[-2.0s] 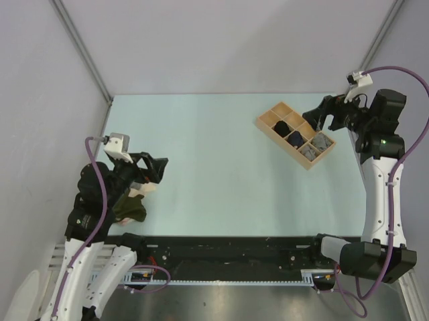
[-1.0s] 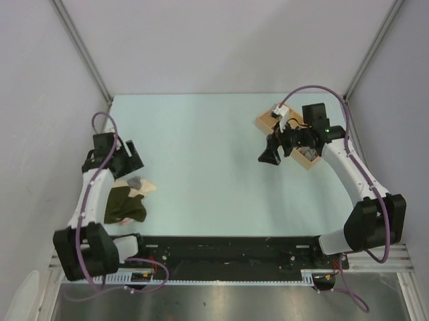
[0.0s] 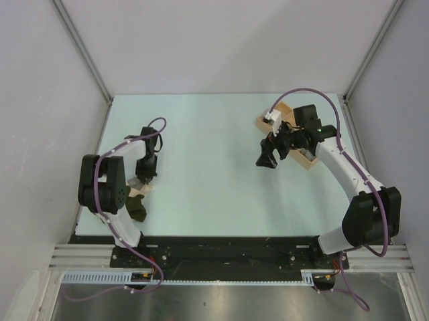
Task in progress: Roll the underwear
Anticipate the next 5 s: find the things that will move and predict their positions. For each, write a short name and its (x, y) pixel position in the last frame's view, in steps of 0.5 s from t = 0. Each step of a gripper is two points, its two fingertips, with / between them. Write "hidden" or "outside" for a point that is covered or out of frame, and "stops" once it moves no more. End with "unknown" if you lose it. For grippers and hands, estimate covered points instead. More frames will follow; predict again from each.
grey underwear with cream waistband: (133, 187) (139, 175) (194, 142) (252, 168) (247, 182) (244, 184) (243, 185) (244, 191) (247, 199) (247, 199) (244, 195)
robot's left gripper: (145, 183)/(146, 183) (145, 153)/(145, 153) (184, 122)/(184, 122) (245, 140)/(245, 140) (183, 187)/(197, 185) (181, 171)/(197, 171) (181, 171)/(197, 171) (182, 171)/(198, 171) (188, 182)/(202, 182) (193, 187)/(206, 187) (205, 183)/(205, 183)
robot's right gripper: (256, 164)/(265, 149) (257, 164)/(266, 149) (269, 157)/(280, 143) (280, 151)/(293, 139) (271, 160)/(280, 147) (251, 194)/(253, 175) (250, 194)/(251, 185) (246, 219)/(246, 219) (262, 187)/(264, 174) (268, 168)/(274, 158) (266, 168)/(268, 166)

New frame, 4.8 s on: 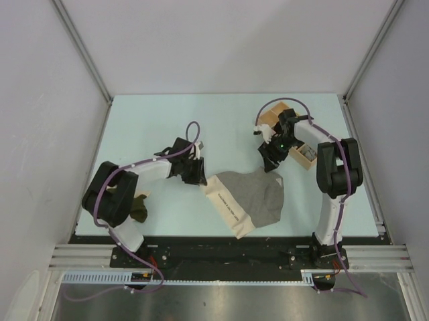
grey underwear with cream waistband: (247, 199) (239, 190) (234, 186) (234, 186) (234, 186) (237, 189) (239, 191) (239, 192) (238, 192) (234, 193) (227, 194)
robot's left gripper: (202, 184)/(206, 184) (204, 162)/(204, 162) (181, 155)/(197, 158) (202, 192)/(214, 195) (219, 213)/(228, 220) (217, 216)/(217, 216) (208, 207)/(218, 215) (204, 183)/(215, 187) (201, 184)/(213, 189) (195, 183)/(208, 187) (174, 171)/(191, 174)
robot's right gripper: (266, 171)/(271, 163) (266, 159)/(266, 159) (264, 155)/(266, 153) (261, 170)/(265, 165) (262, 174)/(265, 171) (266, 169)/(266, 169) (276, 181)/(281, 176) (251, 169)/(260, 160) (262, 182)/(271, 174) (251, 180)/(251, 180) (234, 197)/(235, 189)

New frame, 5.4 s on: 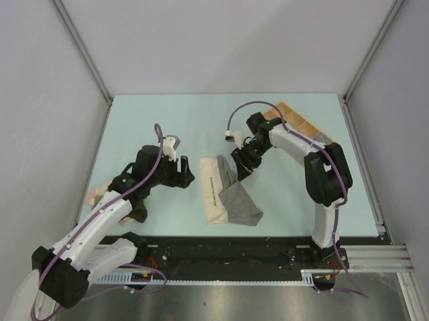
grey underwear with cream waistband: (227, 194) (227, 194) (228, 193) (235, 187) (240, 182) stops
robot's left gripper: (177, 173)/(193, 177) (180, 176)/(195, 179) (182, 179)/(197, 182) (185, 181)/(200, 184) (188, 184)/(202, 186) (198, 156)/(213, 156) (204, 156)/(214, 156) (211, 156)/(211, 156) (209, 149)/(210, 149) (203, 153)/(210, 154) (202, 169)/(210, 170)
robot's right gripper: (239, 180)/(244, 175) (235, 183)/(239, 180) (241, 172)/(241, 172) (254, 153)/(254, 153) (262, 145)/(263, 144) (241, 137)/(245, 132) (236, 150)/(241, 147) (233, 152)/(233, 152) (232, 148)/(233, 147) (241, 136)/(244, 132) (256, 186)/(256, 177)

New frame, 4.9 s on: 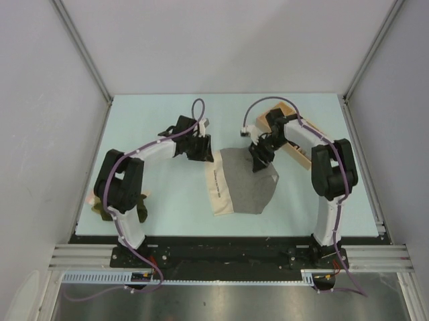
grey underwear with cream waistband: (241, 181) (241, 181) (240, 182) (238, 196) (238, 196) (238, 196) (238, 191) (238, 182) (238, 177) stops
robot's left gripper: (206, 160)/(213, 161) (181, 163)/(197, 165) (167, 159)/(185, 160) (176, 164)/(192, 166) (192, 157)/(205, 156) (200, 163)/(210, 163) (205, 165)/(205, 165) (203, 151)/(203, 151) (198, 135)/(208, 135) (171, 113)/(192, 118) (192, 150)/(205, 149)
robot's right gripper: (253, 171)/(255, 166) (246, 210)/(242, 199) (239, 212)/(238, 211) (243, 200)/(241, 190) (249, 157)/(252, 152) (246, 163)/(247, 160) (247, 162)/(247, 162) (252, 150)/(252, 150) (252, 146)/(257, 141) (256, 135)/(264, 117) (237, 142)/(243, 136)

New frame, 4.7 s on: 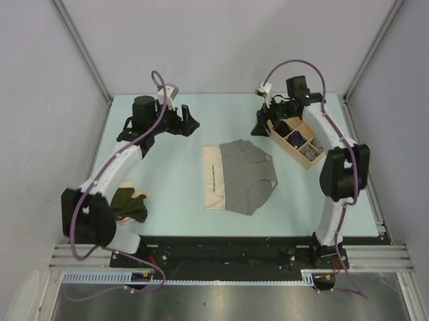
robot's left gripper: (182, 120)/(198, 124) (195, 147)/(207, 146) (202, 150)/(211, 149) (205, 151)/(211, 151) (208, 150)/(208, 150) (208, 142)/(208, 142) (202, 139)/(211, 139) (206, 142)/(212, 143) (210, 144)/(210, 144) (209, 144)/(209, 144) (208, 140)/(208, 140)
robot's right gripper: (251, 134)/(256, 121) (236, 141)/(244, 136) (239, 142)/(246, 138) (239, 144)/(242, 143) (240, 144)/(240, 144) (243, 137)/(243, 137) (243, 134)/(243, 134) stops

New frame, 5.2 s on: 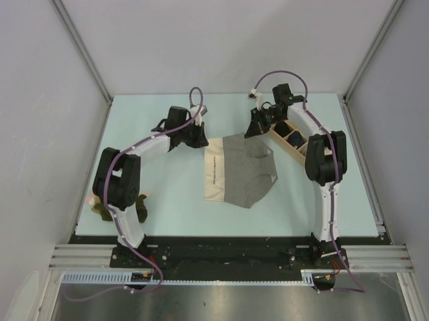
grey underwear with cream waistband: (239, 170) (240, 175) (241, 181) (242, 184) (242, 185) (241, 186) stops
robot's left gripper: (208, 144)/(208, 144) (209, 155)/(209, 155) (208, 171)/(208, 171) (208, 179)/(208, 179) (209, 182)/(209, 182) (209, 186)/(209, 186) (208, 189)/(208, 189) (208, 190)/(208, 190) (206, 194)/(210, 195) (203, 189)/(211, 192) (203, 193)/(213, 197)
robot's right gripper: (246, 137)/(246, 137) (247, 151)/(247, 151) (244, 163)/(244, 163) (245, 173)/(245, 173) (244, 177)/(244, 177) (244, 182)/(244, 182) (244, 188)/(244, 188) (245, 191)/(245, 191) (246, 195)/(247, 194) (248, 202)/(249, 199) (247, 202)/(248, 197)

